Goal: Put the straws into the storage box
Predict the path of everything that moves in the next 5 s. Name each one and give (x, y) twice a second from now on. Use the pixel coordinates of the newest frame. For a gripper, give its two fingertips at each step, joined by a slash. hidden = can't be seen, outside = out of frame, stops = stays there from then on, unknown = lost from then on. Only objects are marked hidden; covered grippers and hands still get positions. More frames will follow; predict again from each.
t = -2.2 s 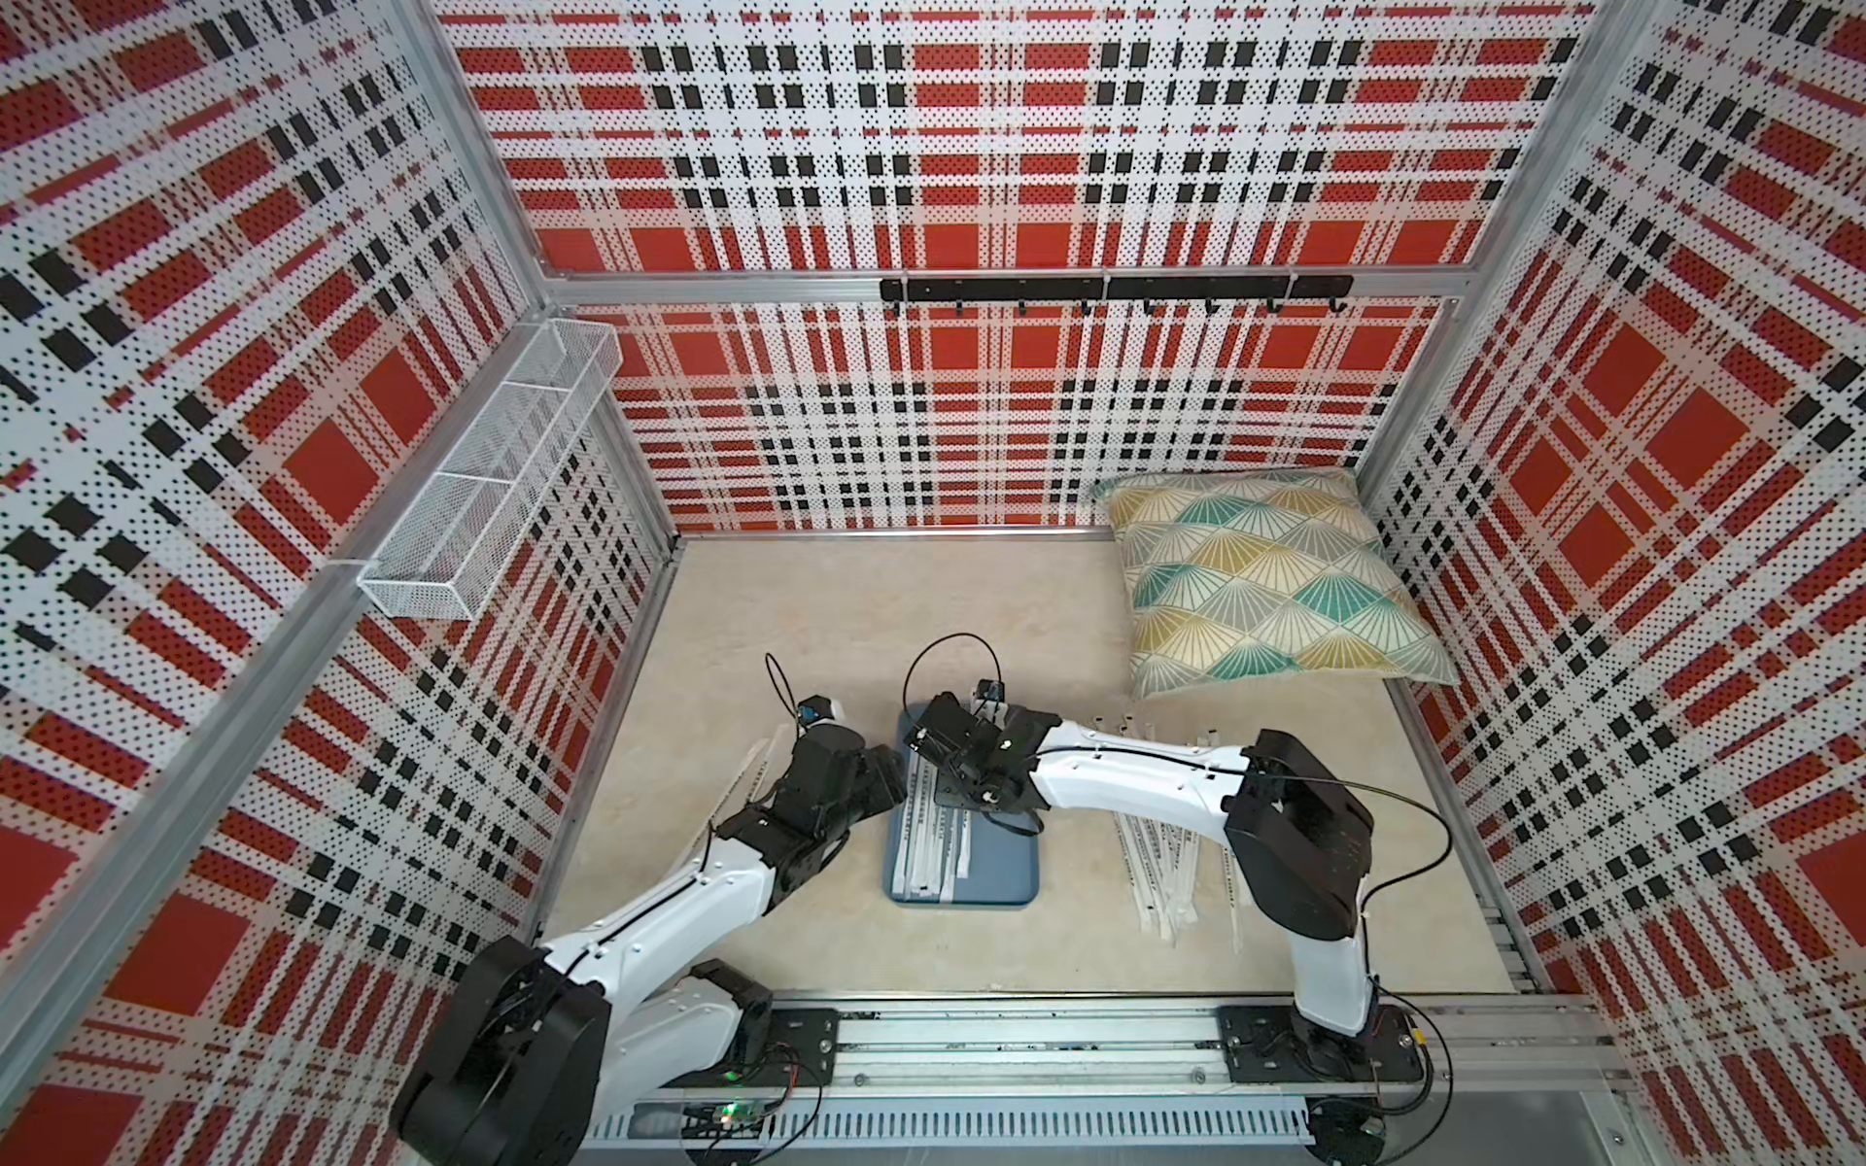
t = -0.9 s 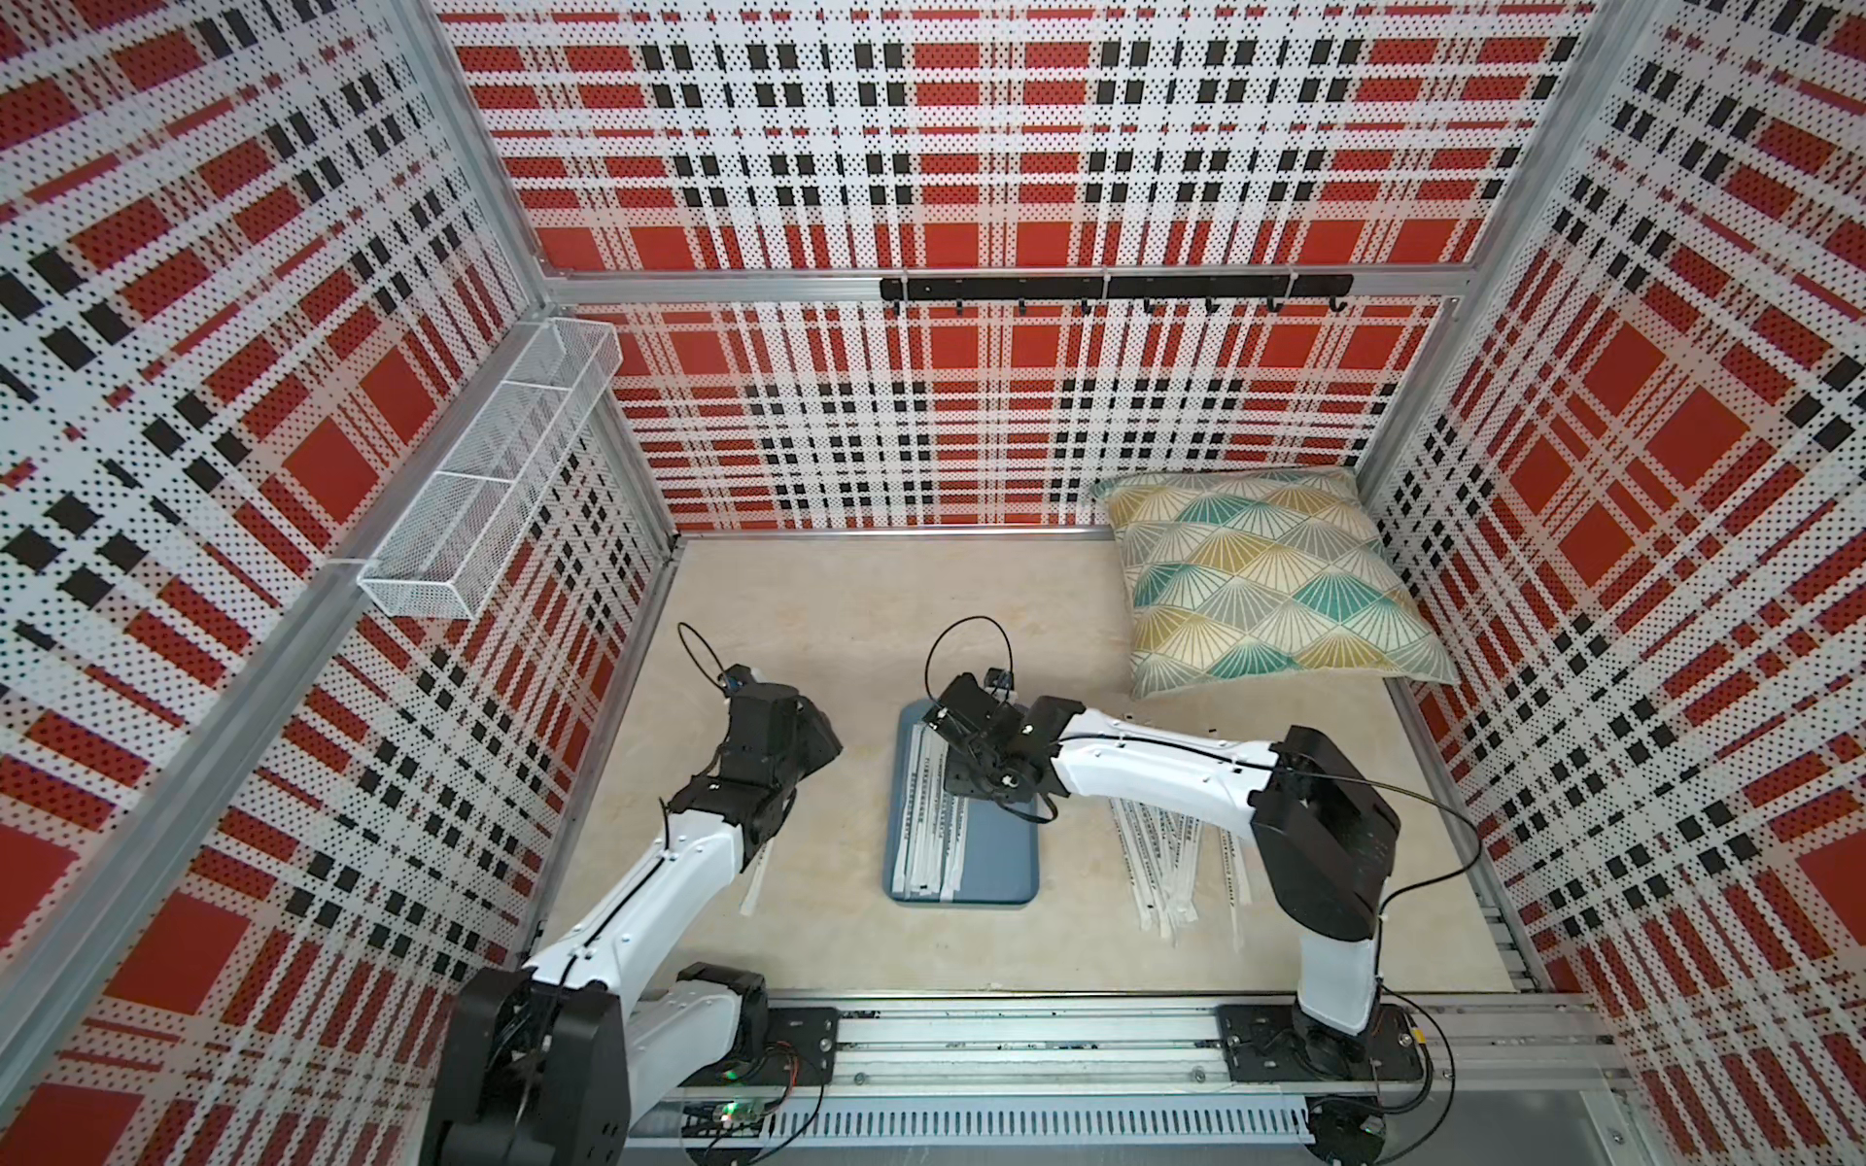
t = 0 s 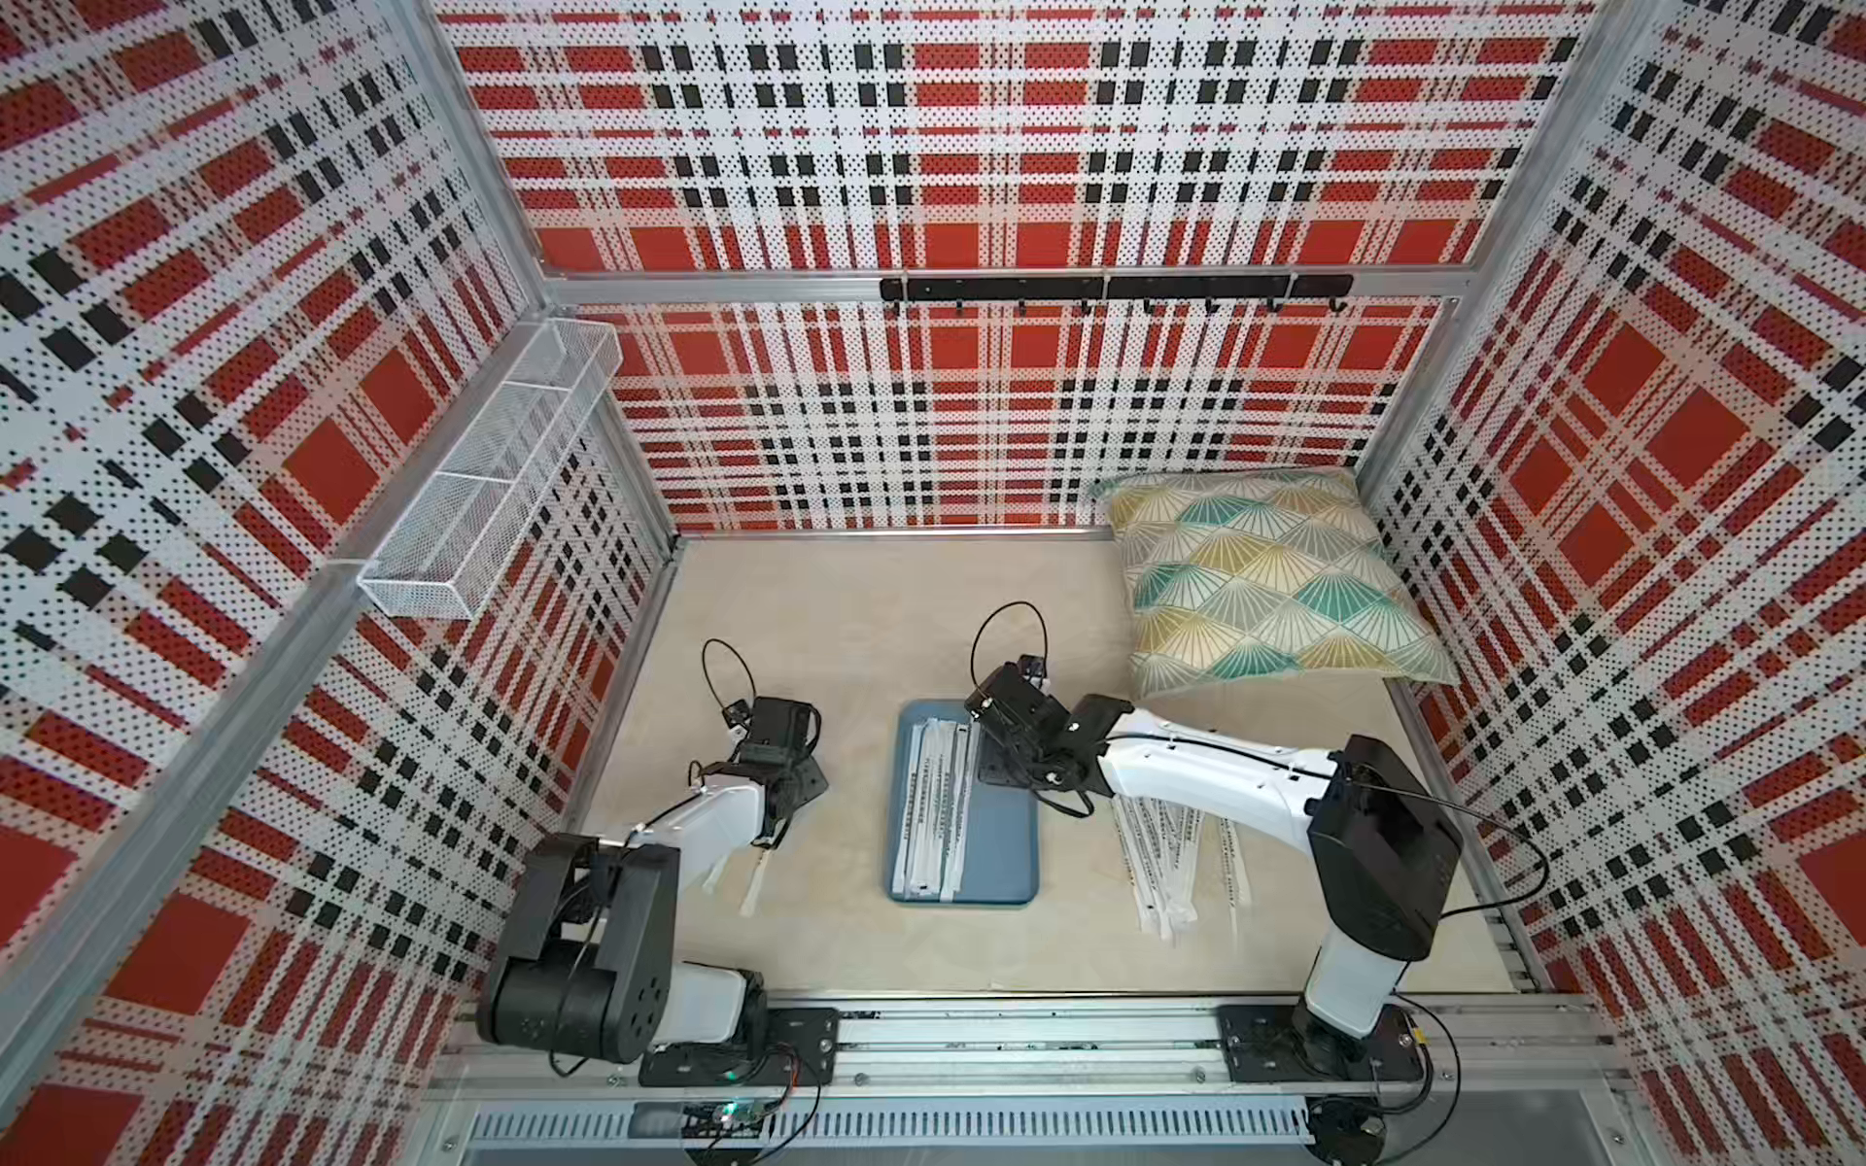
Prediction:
paper-wrapped straw: (773, 834) (834, 825) (851, 807) (851, 807) (850, 813) (896, 812) (956, 802) (980, 799) stops
robot's left gripper: (779, 792)/(802, 778) (818, 789)/(823, 786) (846, 685)/(848, 685) (814, 784)/(841, 773) (838, 796)/(843, 794) (912, 688)/(913, 687) (980, 770)/(982, 770) (980, 775)/(982, 775) (968, 778)/(978, 777) (953, 727)/(982, 723) (850, 739)/(895, 726)
robot's right gripper: (989, 760)/(1010, 762) (988, 759)/(1008, 761) (999, 744)/(1019, 747) (1006, 739)/(1026, 743) (1005, 741)/(1025, 744) (1013, 743)/(1032, 747) (1044, 737)/(1063, 742) (1045, 740)/(1065, 744) (1045, 740)/(1064, 744) (1092, 772)/(1110, 775) (1115, 815)/(1127, 815)

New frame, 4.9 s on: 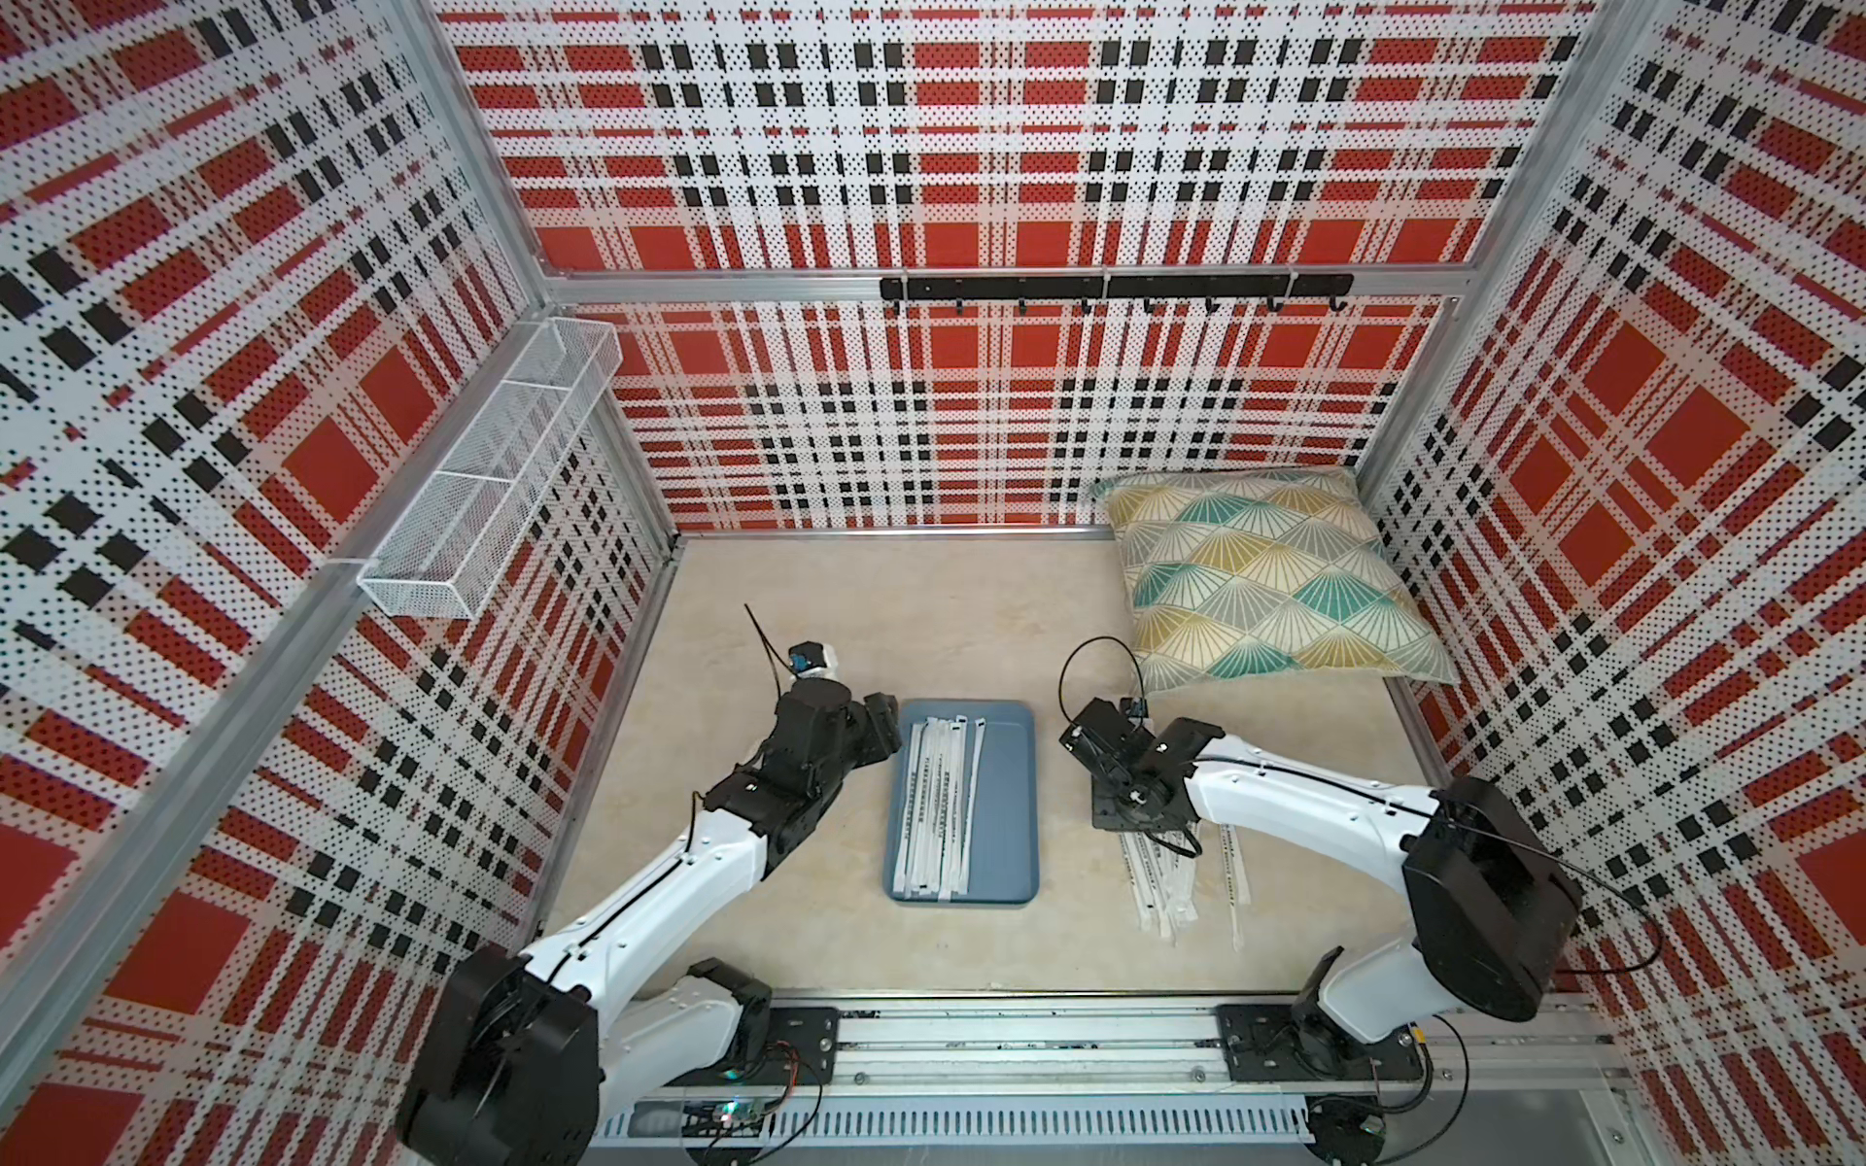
paper-wrapped straw: (1131, 840) (1130, 839) (1109, 835) (1035, 806) (985, 799) stops
paper-wrapped straw: (1166, 828) (1166, 828) (1166, 828) (1166, 828) (1166, 828) (1166, 828) (1166, 828) (1163, 828) (1153, 828) (1115, 828) (1111, 828)
paper-wrapped straw: (1152, 819) (1152, 819) (1152, 819) (1152, 819) (1152, 819) (1152, 819) (1152, 819) (1148, 819) (1139, 819) (1100, 819) (1096, 819)
paper-wrapped straw: (1181, 813) (1181, 813) (1181, 813) (1181, 813) (1181, 813) (1181, 813) (1181, 813) (1176, 813) (1164, 813) (1129, 813) (1137, 813)
paper-wrapped straw: (1190, 831) (1190, 831) (1190, 831) (1190, 831) (1190, 831) (1190, 831) (1190, 831) (1184, 831) (1168, 831) (1129, 831) (1129, 831)
paper-wrapped straw: (1157, 822) (1157, 822) (1157, 822) (1157, 822) (1157, 822) (1157, 822) (1157, 822) (1154, 822) (1144, 822) (1106, 817) (1102, 816)
robot's left gripper: (852, 717)/(897, 704) (854, 744)/(898, 732) (855, 744)/(898, 731) (853, 757)/(892, 742) (869, 779)/(907, 764) (876, 783)/(913, 769) (875, 763)/(913, 751) (1010, 757)/(1058, 769) (1016, 764)/(1061, 776) (983, 757)/(1028, 764) (951, 739)/(995, 741)
robot's right gripper: (1119, 809)/(1134, 810) (1110, 823)/(1122, 823) (1098, 824)/(1107, 824) (1054, 789)/(1059, 789) (983, 784)/(988, 785) (976, 801)/(983, 802) (982, 782)/(1001, 785) (1194, 814)/(1208, 819) (1187, 825)/(1212, 834) (1110, 829)/(1124, 831) (1135, 816)/(1155, 818)

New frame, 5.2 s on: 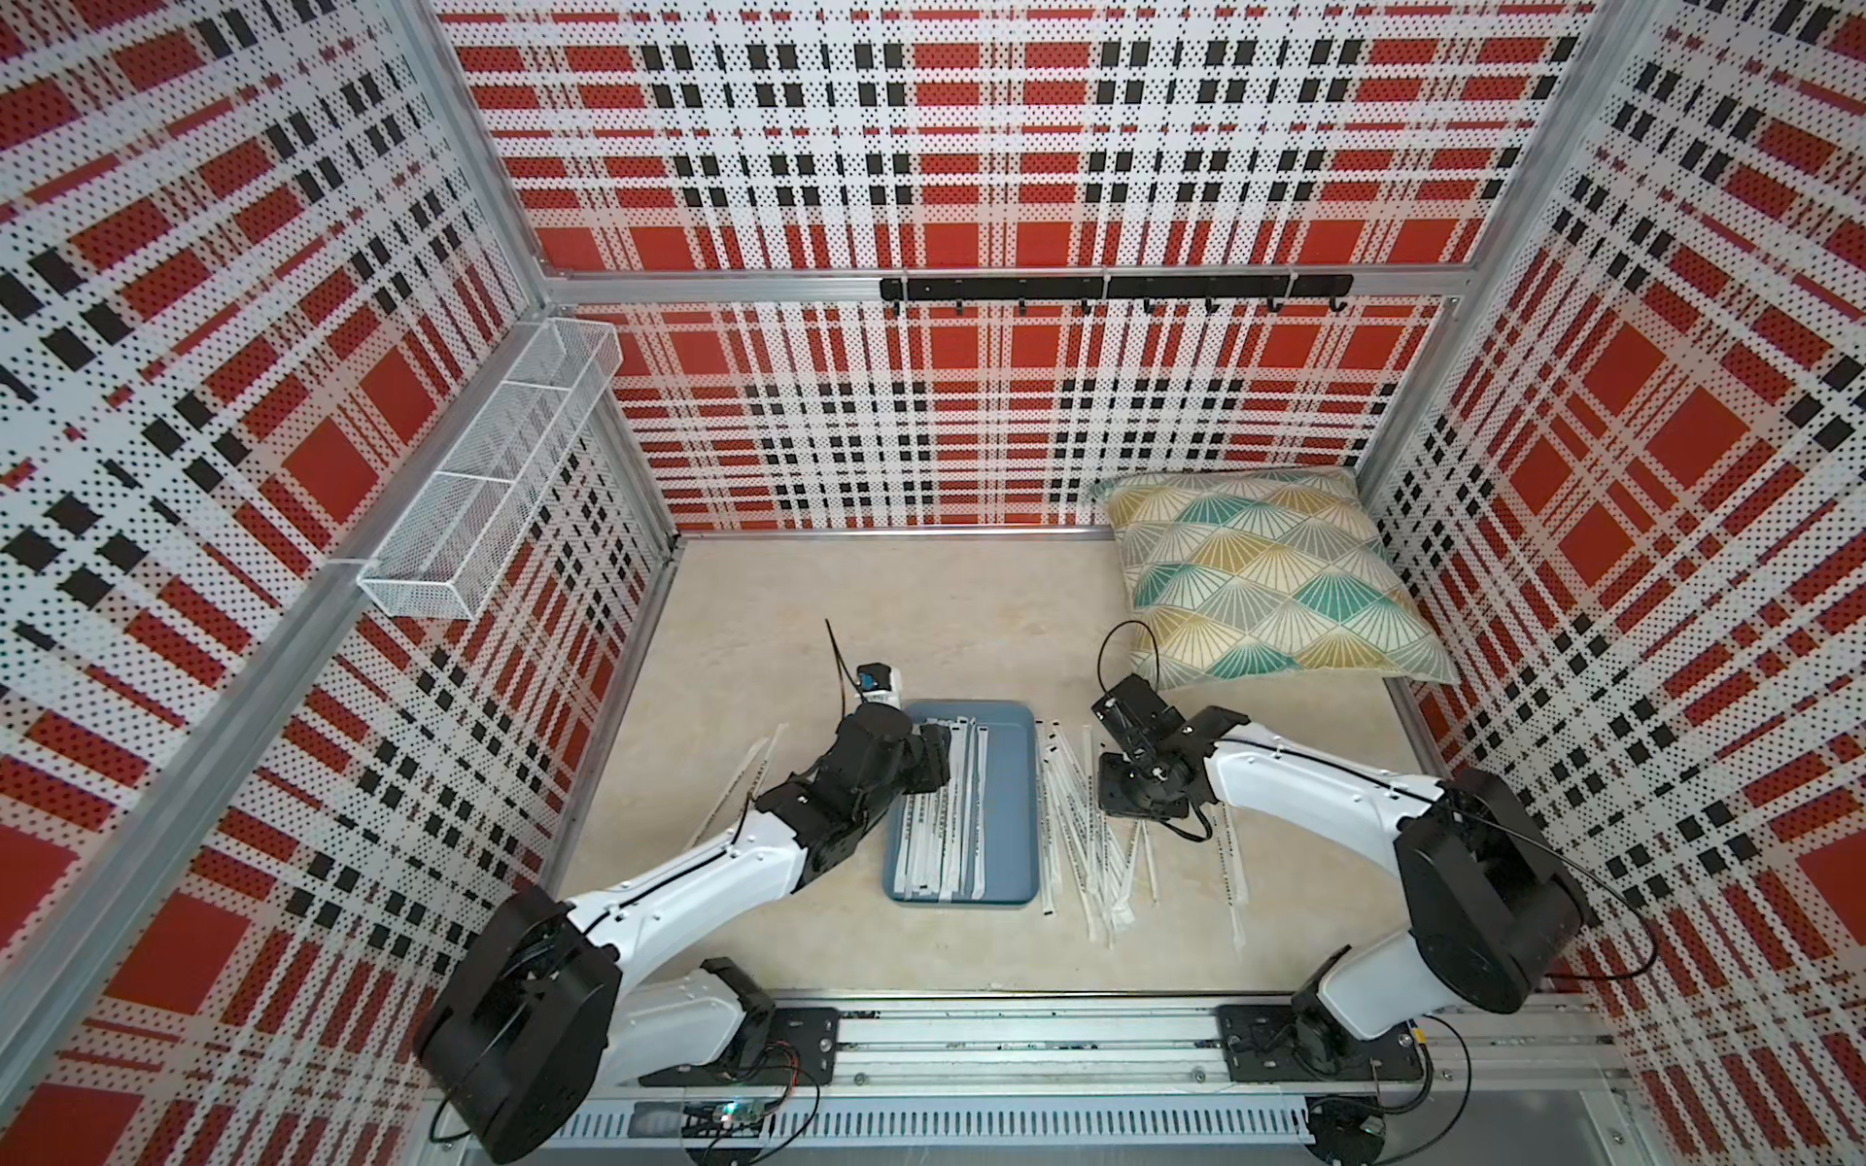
paper-wrapped straw: (1111, 828) (1111, 828) (1026, 797) (994, 799) stops
paper-wrapped straw: (1096, 819) (1096, 819) (1096, 819) (1096, 819) (1096, 819) (1096, 819) (1096, 819) (1096, 819) (1096, 819) (1055, 813) (1003, 805)
robot's left gripper: (907, 738)/(950, 734) (900, 749)/(940, 743) (859, 742)/(898, 730) (859, 759)/(898, 747) (860, 759)/(899, 747) (962, 751)/(1006, 754) (955, 758)/(997, 759) (933, 756)/(975, 754) (927, 754)/(970, 751) (890, 749)/(931, 742) (874, 768)/(913, 758)
robot's right gripper: (1109, 801)/(1127, 803) (1101, 805)/(1110, 806) (1020, 761)/(1026, 761) (988, 780)/(996, 782) (1000, 773)/(1018, 775) (1140, 799)/(1162, 802) (1083, 769)/(1106, 772) (1083, 778)/(1098, 780) (1090, 781)/(1097, 782) (1015, 734)/(1020, 735) (999, 777)/(1003, 778)

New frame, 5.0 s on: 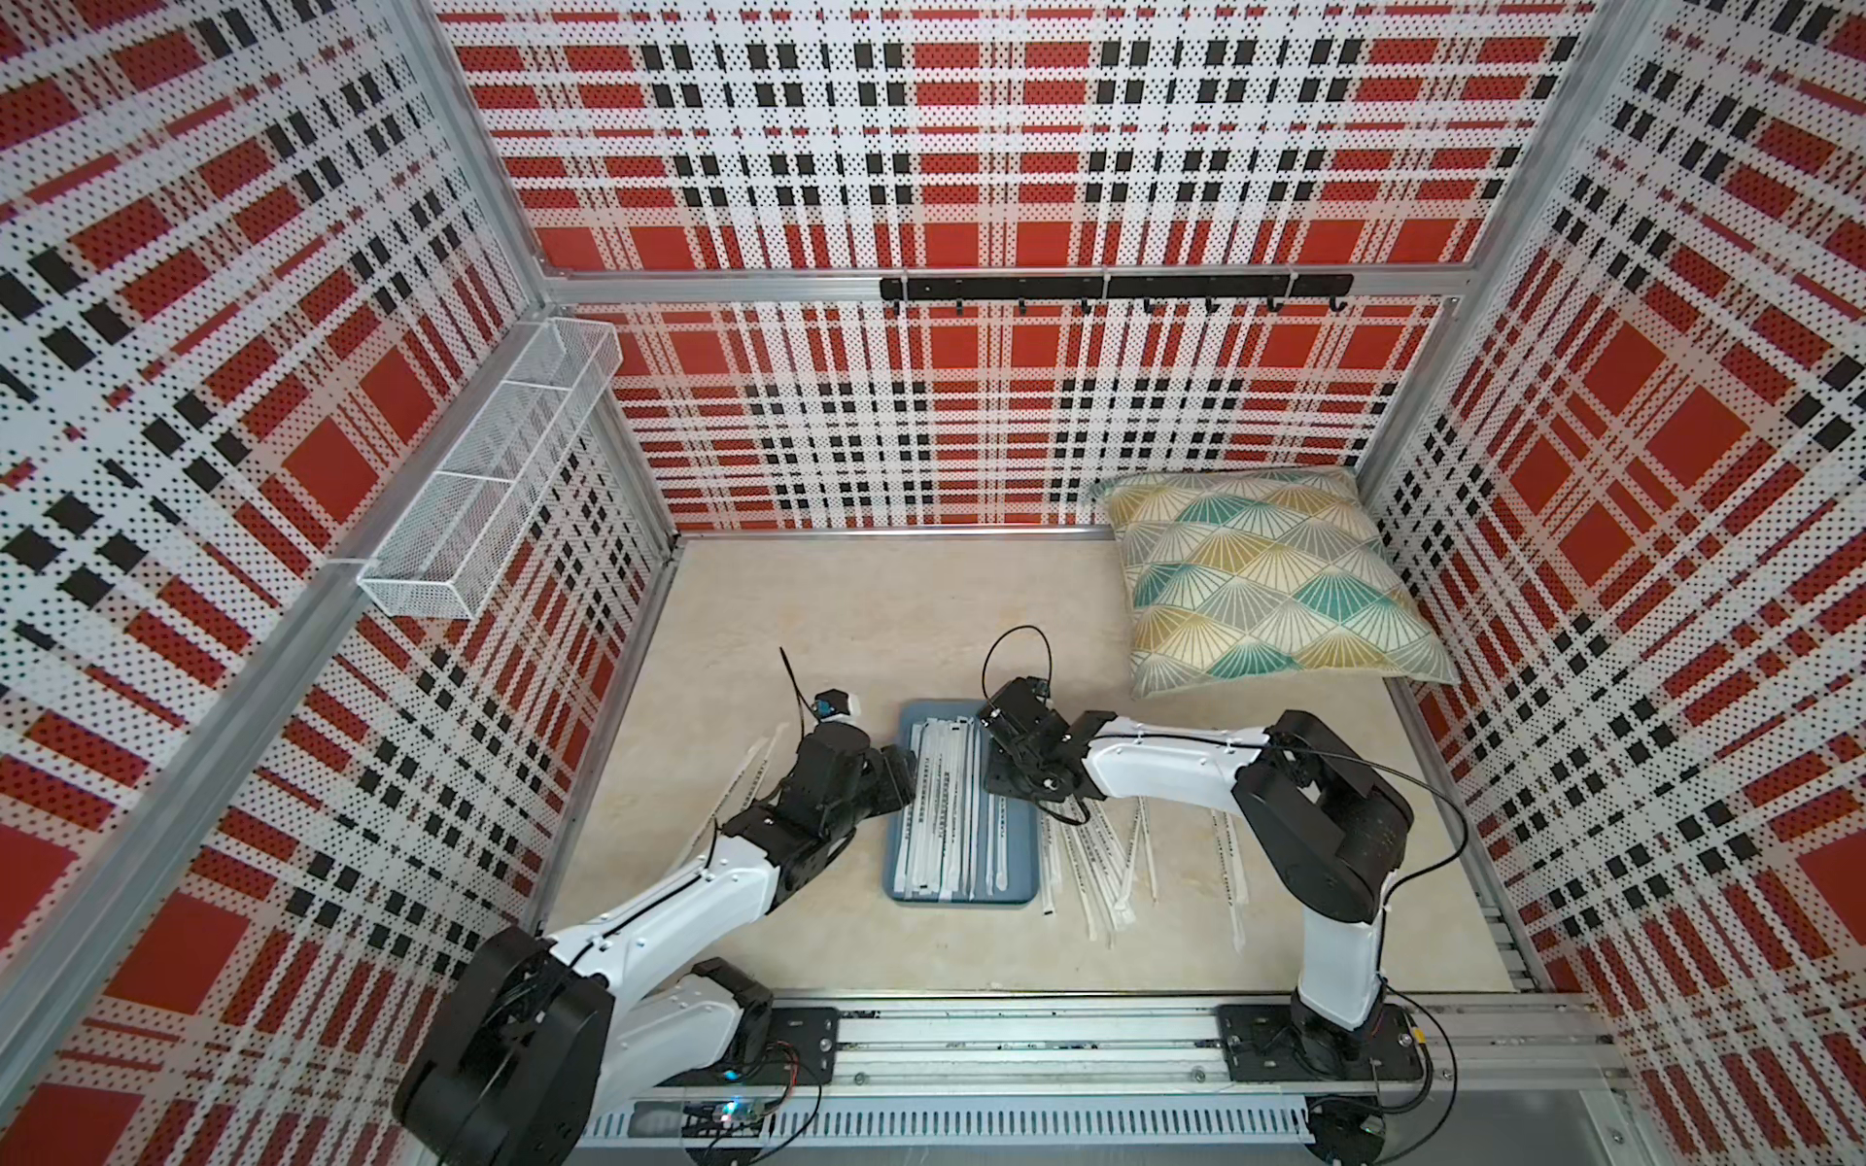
paper-wrapped straw: (1143, 813) (1143, 813) (1143, 813) (1143, 813) (1137, 813) (1134, 813) (1065, 796) (1002, 789) (1001, 805) stops
robot's left gripper: (874, 768)/(913, 758) (875, 765)/(913, 754) (956, 751)/(1001, 754) (964, 767)/(1008, 771) (944, 763)/(987, 763) (941, 764)/(984, 764) (909, 750)/(950, 745) (885, 754)/(926, 747) (887, 756)/(927, 748) (948, 746)/(991, 749) (997, 772)/(1040, 781)
robot's right gripper: (999, 777)/(1003, 778) (983, 776)/(998, 779) (1129, 772)/(1155, 776) (1132, 776)/(1145, 776) (1126, 771)/(1142, 772) (1126, 773)/(1139, 775) (1084, 751)/(1090, 751) (1004, 756)/(1010, 757) (995, 772)/(1010, 773) (1114, 774)/(1147, 785) (1151, 822)/(1169, 829)

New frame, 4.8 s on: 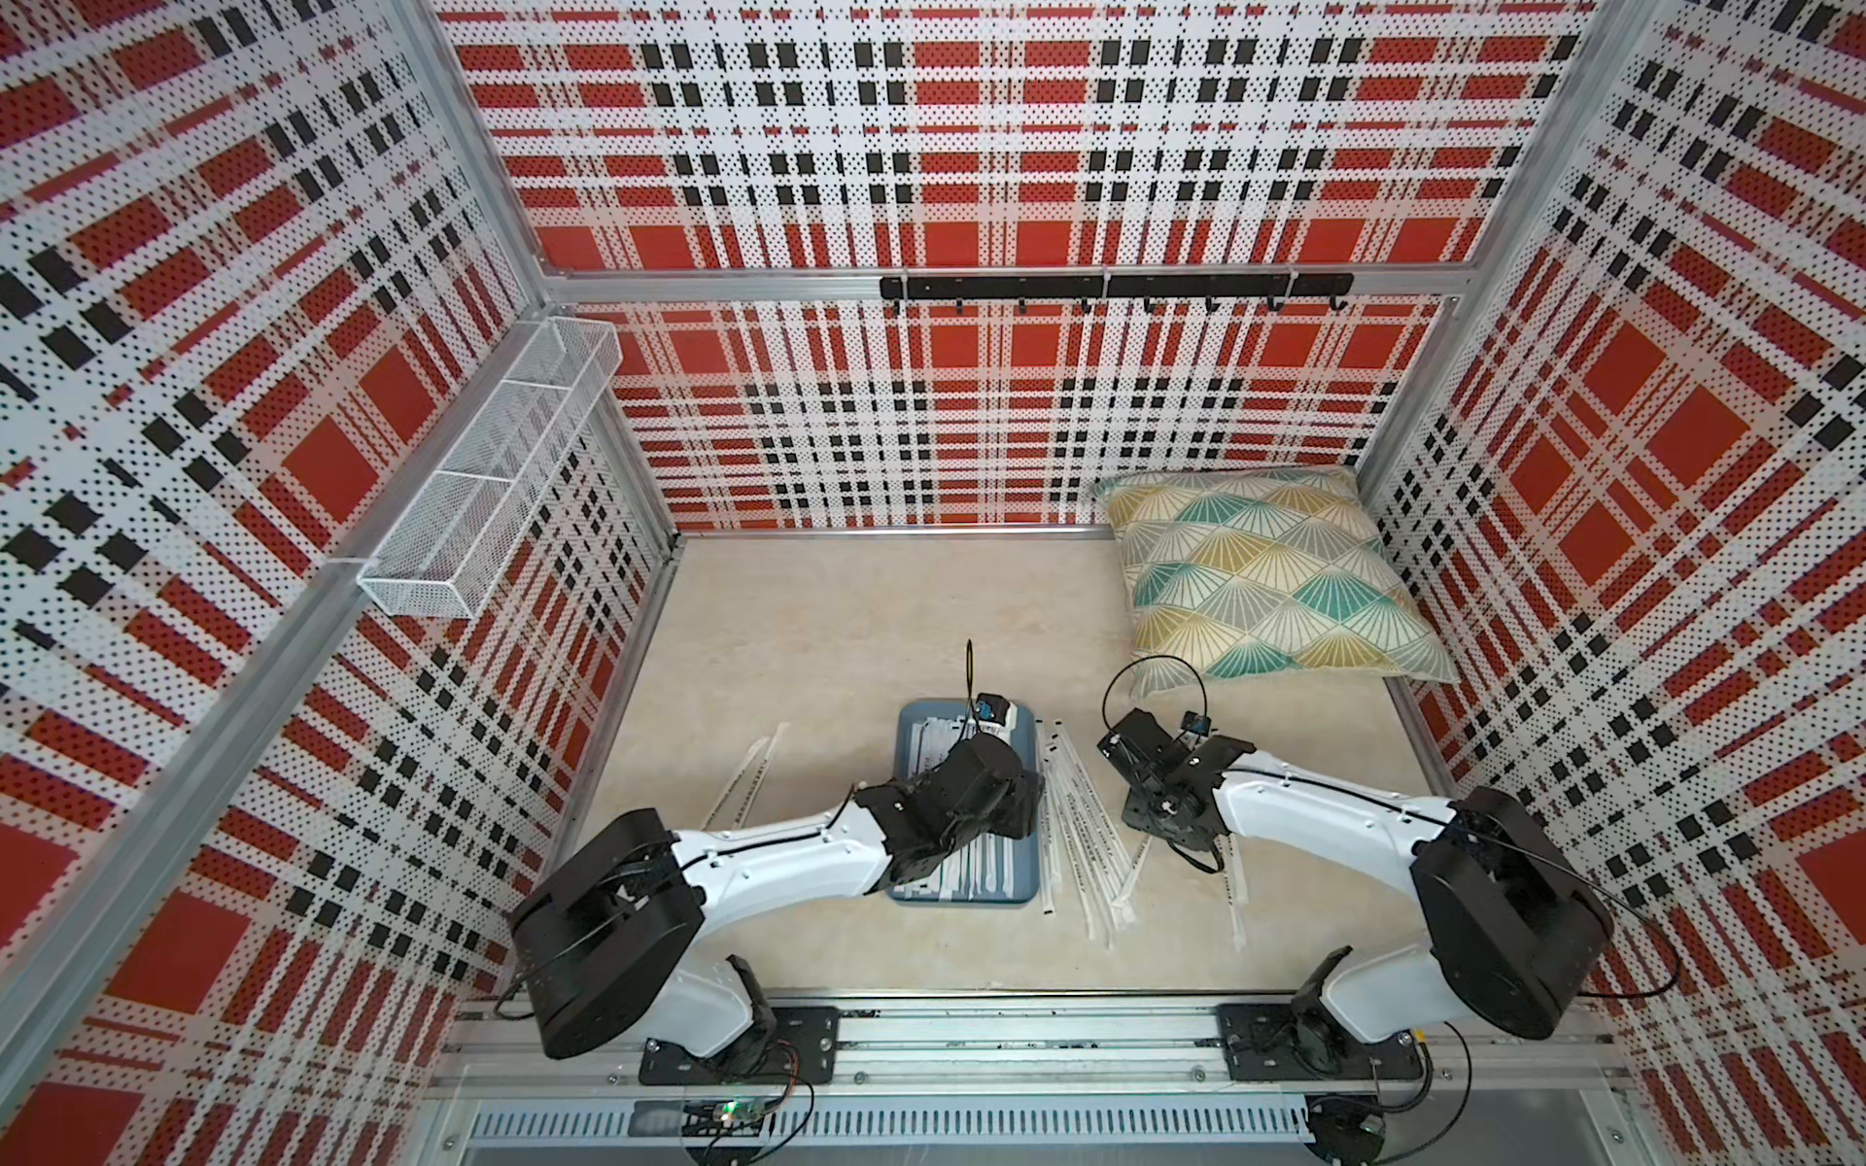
paper-wrapped straw: (1152, 831) (1155, 834) (1034, 783) (1007, 803) stops
robot's left gripper: (998, 774)/(1041, 783) (980, 759)/(1023, 765) (906, 744)/(946, 738) (905, 752)/(945, 746) (904, 755)/(943, 749) (903, 752)/(942, 746) (954, 753)/(996, 755) (969, 764)/(1011, 768) (957, 756)/(999, 757) (954, 758)/(996, 759) (925, 755)/(966, 752)
robot's right gripper: (1147, 812)/(1177, 823) (1156, 821)/(1161, 822) (1009, 736)/(1013, 736) (996, 763)/(1000, 764) (990, 791)/(995, 792) (993, 787)/(1012, 790) (1098, 787)/(1117, 788) (1095, 786)/(1111, 786) (1084, 777)/(1101, 777) (1090, 782)/(1097, 782) (1100, 775)/(1104, 775)

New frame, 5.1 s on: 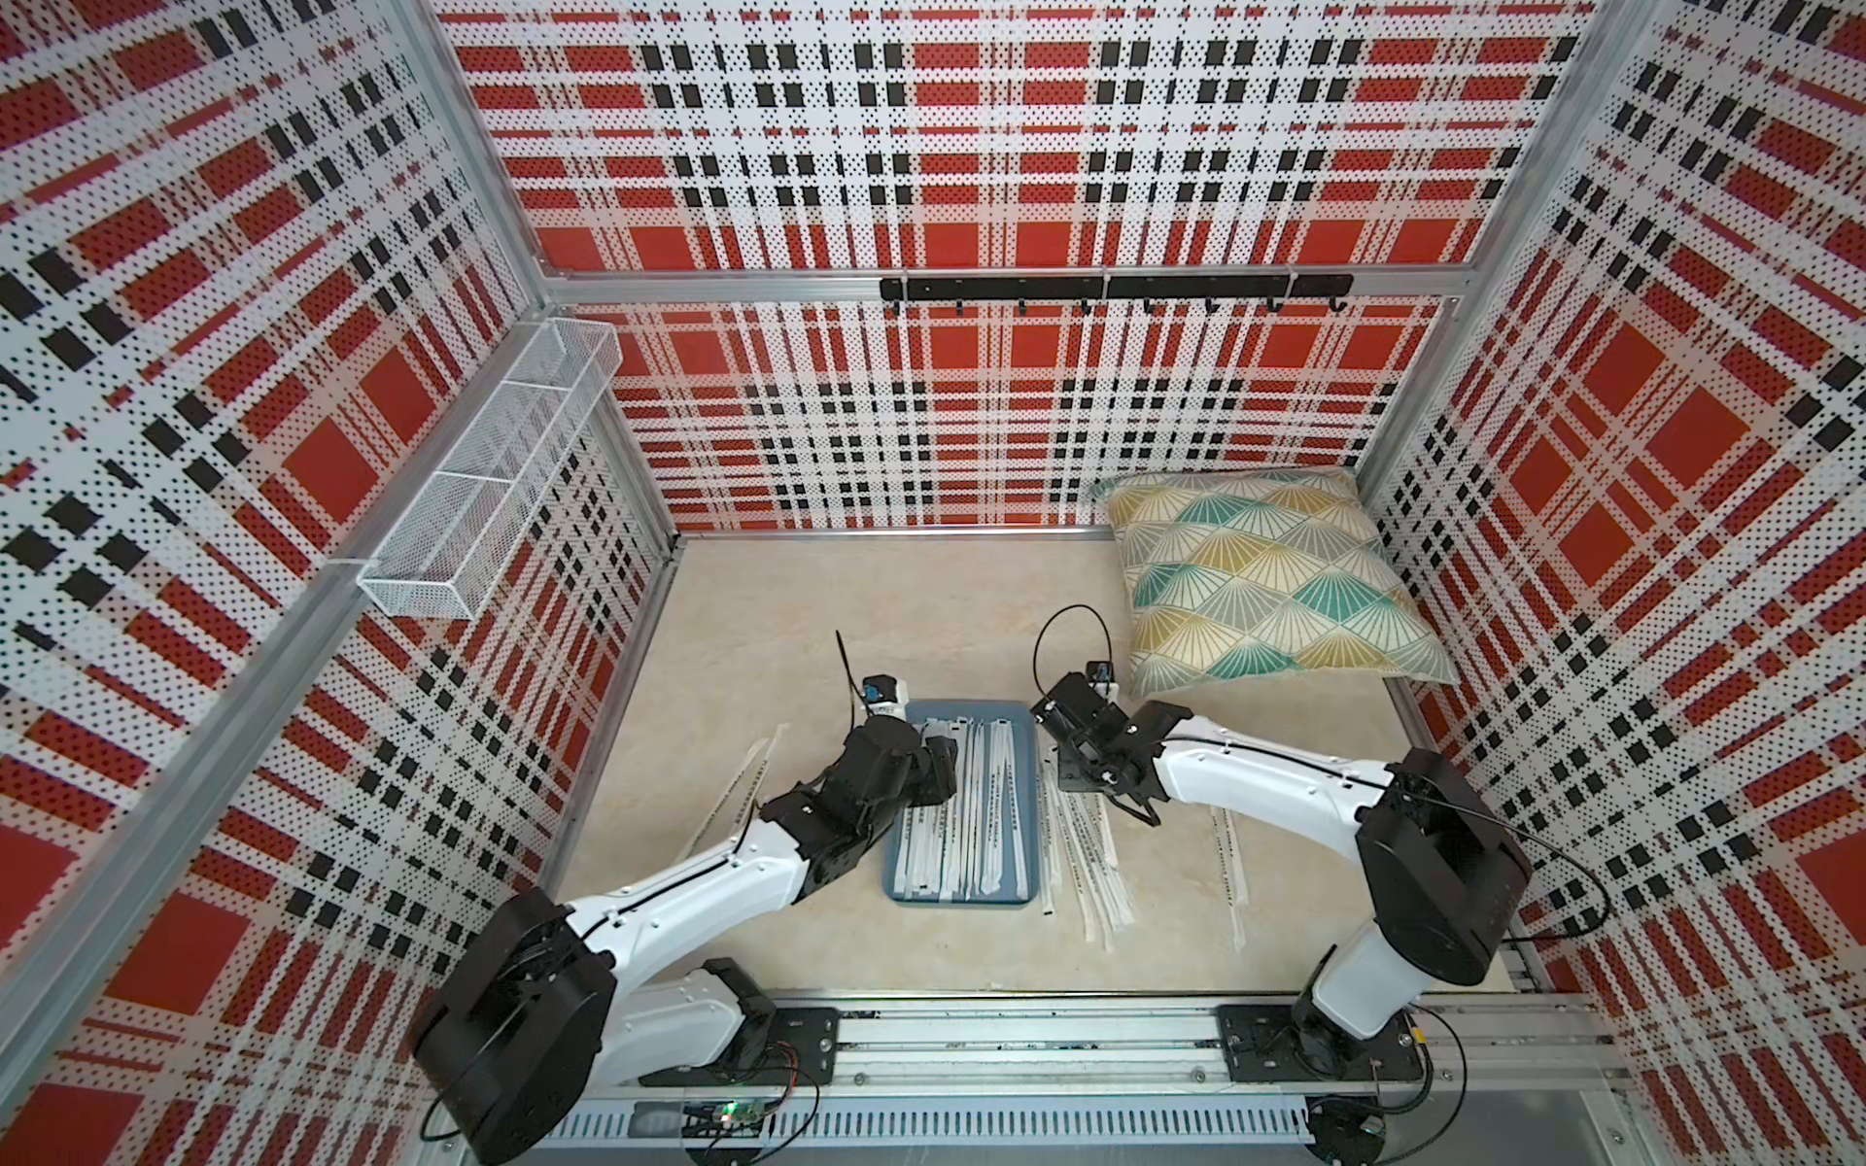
paper-wrapped straw: (1093, 796) (988, 790) (974, 807) (977, 807) stops
paper-wrapped straw: (1227, 857) (1227, 857) (1227, 857) (1227, 857) (1225, 856) (1176, 837) (1051, 810) (981, 805) (996, 810) stops
robot's left gripper: (914, 751)/(955, 746) (890, 758)/(931, 750) (895, 760)/(937, 754) (938, 740)/(982, 743) (1012, 763)/(1056, 775) (982, 743)/(1026, 749) (889, 718)/(930, 712) (887, 734)/(926, 727) (891, 735)/(928, 728) (963, 747)/(1004, 754) (1045, 789)/(1086, 804)
robot's right gripper: (1087, 763)/(1091, 763) (1002, 774)/(1005, 774) (996, 794)/(1007, 796) (1114, 785)/(1133, 790) (1211, 846)/(1231, 851) (1190, 845)/(1197, 846) (1030, 767)/(1034, 768) (1013, 789)/(1018, 789) (1022, 802)/(1035, 803) (1073, 781)/(1099, 787) (1223, 815)/(1257, 834)

